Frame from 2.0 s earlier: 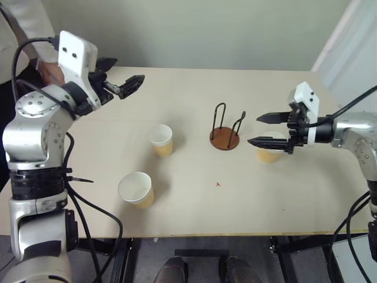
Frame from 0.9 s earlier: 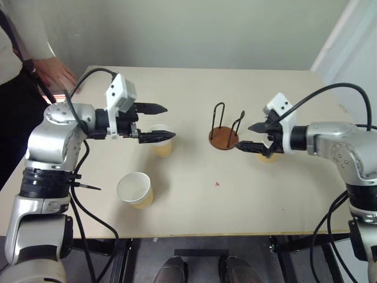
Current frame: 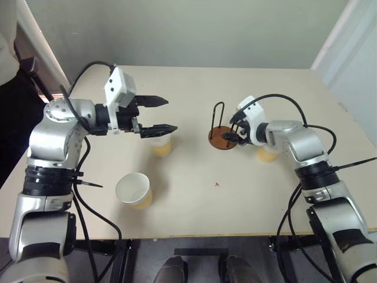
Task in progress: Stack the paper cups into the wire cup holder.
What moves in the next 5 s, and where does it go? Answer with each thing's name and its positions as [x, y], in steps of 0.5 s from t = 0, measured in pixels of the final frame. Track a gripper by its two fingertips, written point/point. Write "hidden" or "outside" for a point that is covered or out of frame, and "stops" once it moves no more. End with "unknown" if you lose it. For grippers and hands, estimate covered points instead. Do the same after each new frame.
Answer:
wire cup holder with wooden base: [225, 130] [220, 138] [216, 164] [218, 169] stops
yellow and white paper cup: [161, 140] [161, 140] [161, 140] [161, 140] [161, 140] [161, 140] [161, 140] [161, 140] [163, 134] [179, 130] [210, 117]
left gripper: [178, 127]/[169, 103] [182, 147]/[176, 123] [185, 156]/[184, 128] [186, 155]/[185, 127] [182, 145]/[180, 117] [172, 138]/[171, 108] [160, 147]/[160, 118] [153, 156]/[154, 129] [160, 146]/[161, 135] [177, 140]/[177, 135] [207, 129]/[206, 122]
right gripper: [221, 136]/[230, 122] [229, 139]/[231, 136] [227, 165]/[229, 161] [230, 171]/[232, 167] [246, 177]/[247, 165] [260, 164]/[263, 152] [261, 163]/[262, 150] [261, 163]/[262, 150] [255, 145]/[256, 130] [256, 145]/[254, 124] [264, 164]/[258, 130]

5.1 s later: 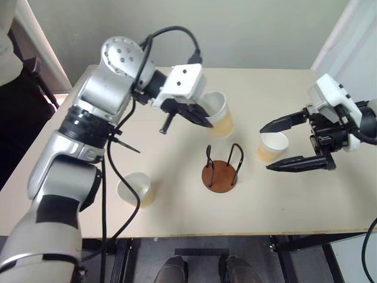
yellow and white paper cup: [216, 114] [240, 132] [234, 137] [229, 143] [225, 143] [223, 146] [224, 156] [224, 167] stops
yellow and white paper cup: [271, 146] [272, 146] [274, 146] [274, 146] [274, 146] [274, 146] [274, 146] [274, 146] [270, 145] [256, 139] [236, 139]
left gripper: [213, 127]/[211, 120] [233, 144]/[232, 136] [227, 149]/[227, 141] [220, 155]/[221, 148] [217, 153]/[218, 146] [215, 152]/[216, 144] [207, 143]/[208, 127] [200, 134]/[200, 111] [184, 138]/[185, 114] [178, 141]/[181, 117] [182, 143]/[185, 119]
right gripper: [266, 167]/[259, 131] [268, 161]/[264, 126] [275, 157]/[273, 120] [276, 153]/[275, 117] [278, 153]/[277, 117] [278, 154]/[277, 120] [275, 158]/[276, 128] [272, 163]/[275, 137] [268, 157]/[271, 141] [256, 151]/[260, 142] [240, 154]/[243, 146]

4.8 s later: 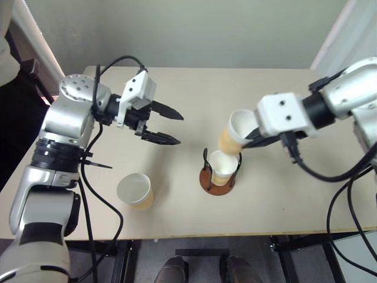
wire cup holder with wooden base: [221, 172] [221, 172] [221, 173] [219, 172] [219, 172] [219, 172] [219, 172] [219, 172] [221, 172] [234, 174] [240, 174]
yellow and white paper cup: [224, 167] [224, 168] [224, 169] [221, 169] [220, 169] [220, 169] [220, 169] [220, 169] [223, 169] [237, 170] [244, 170]
yellow and white paper cup: [239, 131] [233, 150] [226, 162] [222, 164] [221, 164] [221, 164] [221, 164] [221, 164] [224, 164] [239, 165] [245, 165]
yellow and white paper cup: [135, 192] [135, 192] [135, 192] [133, 192] [132, 192] [132, 192] [132, 192] [151, 168] [177, 143] [210, 136] [224, 136]
left gripper: [181, 143]/[184, 119] [183, 143]/[187, 120] [178, 146]/[184, 119] [154, 164]/[160, 138] [139, 176]/[145, 152] [137, 183]/[144, 160] [138, 187]/[145, 170] [159, 161]/[160, 150] [186, 134]/[185, 128] [221, 128]/[221, 121] [235, 127]/[236, 120]
right gripper: [242, 147]/[245, 139] [237, 164]/[239, 156] [238, 140]/[237, 121] [246, 139]/[245, 118] [256, 145]/[252, 124] [257, 149]/[253, 128] [254, 152]/[251, 131] [254, 148]/[251, 127] [257, 147]/[255, 123] [274, 157]/[268, 119] [283, 162]/[277, 121]

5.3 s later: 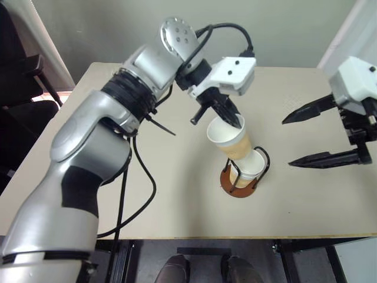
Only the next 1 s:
yellow and white paper cup: [230, 137] [238, 141] [238, 150]
left gripper: [241, 128]/[242, 120] [249, 133]/[249, 125] [248, 144]/[251, 136]
right gripper: [288, 164]/[282, 123] [294, 161]/[290, 121] [297, 163]/[294, 123]

